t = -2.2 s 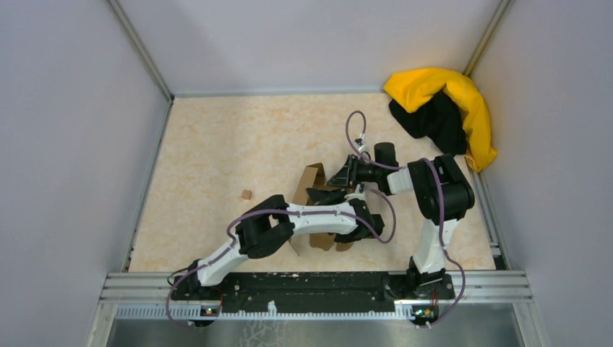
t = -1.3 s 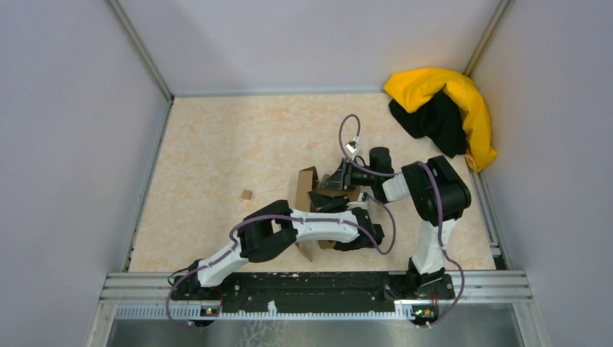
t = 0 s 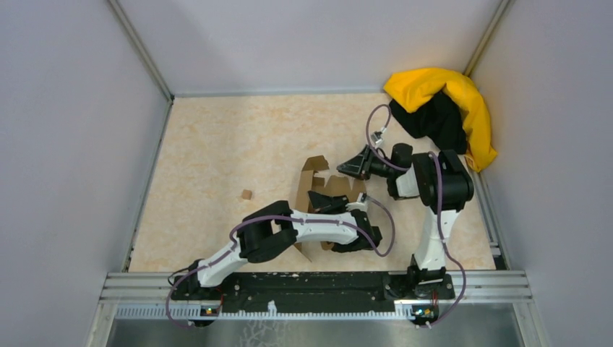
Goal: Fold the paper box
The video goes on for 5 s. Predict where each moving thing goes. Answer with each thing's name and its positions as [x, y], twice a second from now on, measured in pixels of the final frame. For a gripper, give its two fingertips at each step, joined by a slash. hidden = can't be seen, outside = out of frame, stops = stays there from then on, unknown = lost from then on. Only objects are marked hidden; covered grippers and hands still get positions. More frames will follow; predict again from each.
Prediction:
brown cardboard box: [327, 209] [328, 208] [326, 208] [326, 208] [326, 208] [326, 208] [326, 208] [328, 206] [327, 188] [326, 168] [319, 157]
robot's left gripper: [309, 192]/[310, 192] [315, 186]/[317, 189] [290, 166]/[310, 181] [269, 175]/[294, 182] [275, 180]/[295, 184] [275, 191]/[291, 192] [281, 199]/[288, 199] [291, 196]/[291, 196] [290, 169]/[290, 169] [295, 149]/[295, 149] [295, 132]/[295, 132]
robot's right gripper: [337, 167]/[338, 169] [336, 157]/[337, 159] [338, 172]/[340, 174] [341, 175]/[351, 178] [341, 178]/[352, 180] [341, 181]/[351, 183] [340, 182]/[350, 184] [340, 186]/[349, 188] [345, 174]/[354, 178] [345, 143]/[352, 148] [352, 136]/[356, 142]

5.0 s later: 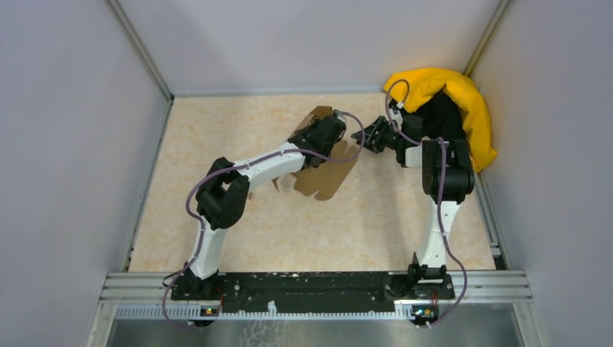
robot's left gripper: [296, 132]/[296, 132] [300, 138]/[300, 138] [303, 140]/[303, 140] [306, 138]/[306, 138] [306, 137]/[306, 137] [305, 140]/[305, 140] [305, 141]/[305, 141] [307, 143]/[307, 143] stops
robot's right gripper: [352, 136]/[356, 141] [351, 120]/[355, 125] [347, 117]/[349, 121] [334, 119]/[337, 122] [333, 130]/[335, 133] [333, 132]/[335, 135] [335, 136]/[335, 138] [331, 137]/[333, 139] [330, 142]/[333, 143] [331, 143]/[335, 142] [331, 138]/[336, 136]

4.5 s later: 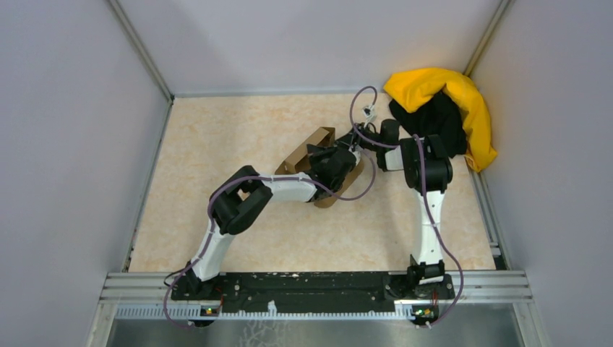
brown cardboard box: [322, 167] [322, 167] [321, 167] [319, 167] [318, 166] [318, 166] [321, 166] [324, 167] [329, 172] [335, 178] [340, 183]
robot's left gripper: [309, 146]/[309, 146] [309, 147]/[309, 147] [309, 147]/[309, 147] [309, 148]/[309, 148] [309, 148]/[309, 148] [309, 148]/[309, 148] [309, 147]/[309, 147] [314, 147]/[314, 147] [318, 148]/[318, 148] [322, 150]/[322, 150] [331, 160]/[331, 160]
robot's right gripper: [331, 143]/[335, 142] [331, 138]/[335, 136] [324, 138]/[329, 135] [322, 141]/[326, 139] [317, 144]/[321, 143] [317, 145]/[323, 142] [322, 138]/[331, 134] [339, 128]/[349, 129] [332, 131]/[341, 131] [337, 145]/[346, 144] [347, 158]/[357, 157]

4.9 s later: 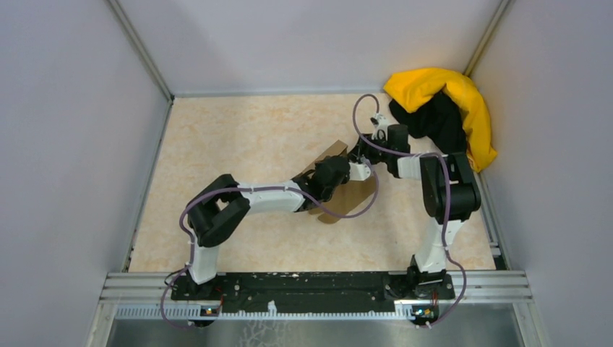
robot's right gripper: [346, 156]/[355, 155] [351, 169]/[366, 169] [356, 167]/[376, 167] [362, 165]/[379, 162] [352, 167]/[368, 158] [353, 169]/[368, 159] [349, 163]/[362, 152] [350, 162]/[356, 157] [352, 159]/[355, 157] stops

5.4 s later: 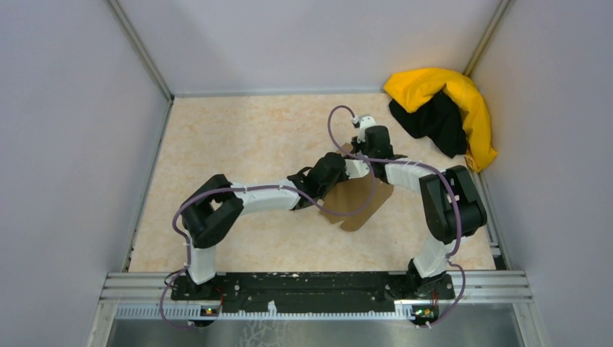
brown cardboard box: [352, 189] [353, 188] [355, 188] [360, 187] [353, 184] [346, 181] [339, 178] [338, 178] [335, 175] stops
robot's left gripper: [337, 162]/[337, 162] [337, 162]/[337, 162] [336, 163]/[337, 165] [337, 166]/[340, 171] [329, 164]/[334, 171] [322, 165]/[329, 171] [326, 164]/[333, 170] [316, 145]/[322, 148] [310, 140]/[313, 141] [301, 153]/[304, 154] [303, 156]/[304, 156]
robot's right gripper: [356, 156]/[359, 155] [356, 155]/[358, 154] [355, 155]/[364, 153] [360, 148]/[373, 147] [365, 139]/[382, 136] [374, 138]/[392, 137] [379, 167]/[395, 170] [373, 175]/[385, 179] [357, 151]/[366, 153] [341, 146]/[350, 148] [341, 151]/[350, 153]

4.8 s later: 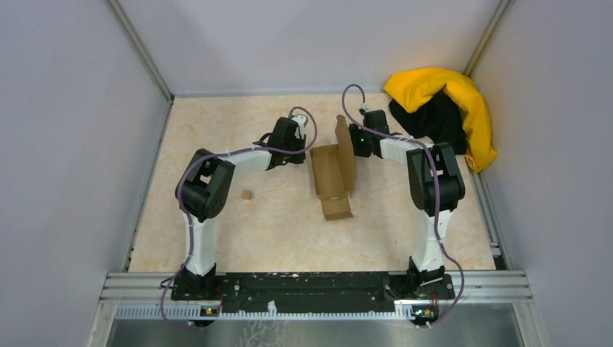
robot's left gripper: [301, 156]/[304, 156] [306, 156]/[307, 156] [309, 151]/[310, 151] [311, 147]/[311, 147] [312, 145]/[313, 145] [312, 146]/[313, 146] [311, 146]/[312, 146] [306, 153]/[307, 154] [294, 155]/[296, 156] [293, 133]/[295, 133] [308, 134]/[310, 134]
robot's right gripper: [341, 151]/[350, 153] [340, 151]/[348, 153] [339, 152]/[347, 153] [338, 153]/[346, 154] [337, 150]/[346, 151] [337, 150]/[345, 150] [337, 150]/[346, 150] [345, 163]/[356, 163] [360, 173]/[374, 174] [356, 183]/[364, 183] [346, 195]/[354, 196]

